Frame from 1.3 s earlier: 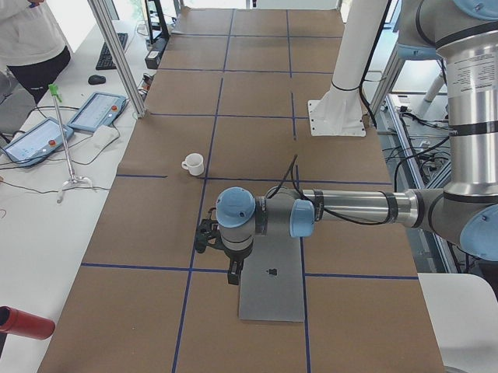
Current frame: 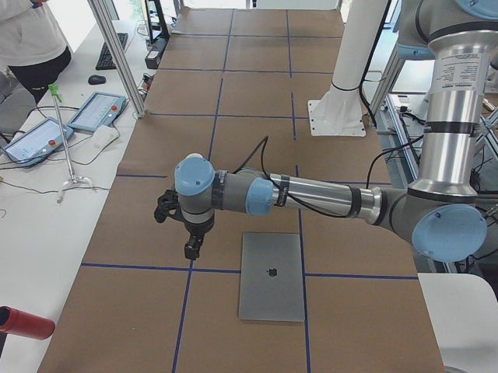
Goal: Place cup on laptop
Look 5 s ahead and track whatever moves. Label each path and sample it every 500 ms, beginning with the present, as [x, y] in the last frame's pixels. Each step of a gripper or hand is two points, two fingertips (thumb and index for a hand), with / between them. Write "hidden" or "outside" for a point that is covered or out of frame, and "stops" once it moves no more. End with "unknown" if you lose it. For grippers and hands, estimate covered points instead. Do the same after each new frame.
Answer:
white cup: [194, 164] [194, 164] [194, 164] [194, 164] [194, 164] [194, 164] [197, 164] [201, 163] [199, 166] [197, 168] [197, 173]
robot's left gripper: [197, 256]/[208, 229] [162, 220]/[173, 197] [167, 179]/[175, 160] [183, 166]/[187, 149] [183, 166]/[186, 150] [184, 172]/[187, 156] [188, 174]/[190, 161] [192, 169]/[192, 167] [189, 168]/[189, 165] [176, 169]/[176, 166] [185, 182]/[186, 179]

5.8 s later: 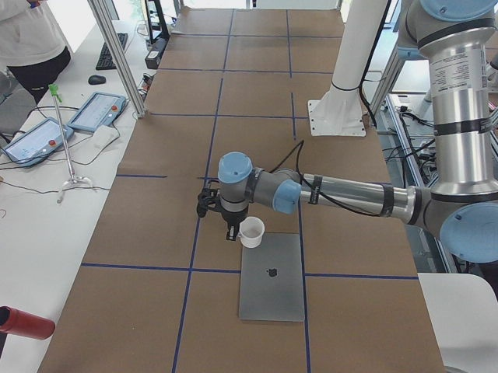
white cup: [251, 232] [261, 261] [266, 267] [270, 270] stops
hand on the left: outside outside outside outside outside outside outside [47, 5]/[49, 4] [43, 6]/[46, 4] [39, 7]/[42, 4] [36, 7]/[39, 4]
robot's left gripper: [233, 237]/[233, 233] [242, 266]/[242, 262] [246, 271]/[246, 267] [252, 276]/[253, 272] [254, 272]/[254, 268] [254, 272]/[254, 268] [255, 275]/[256, 268] [251, 278]/[254, 257] [241, 275]/[246, 251] [236, 285]/[243, 258] [238, 284]/[245, 255]

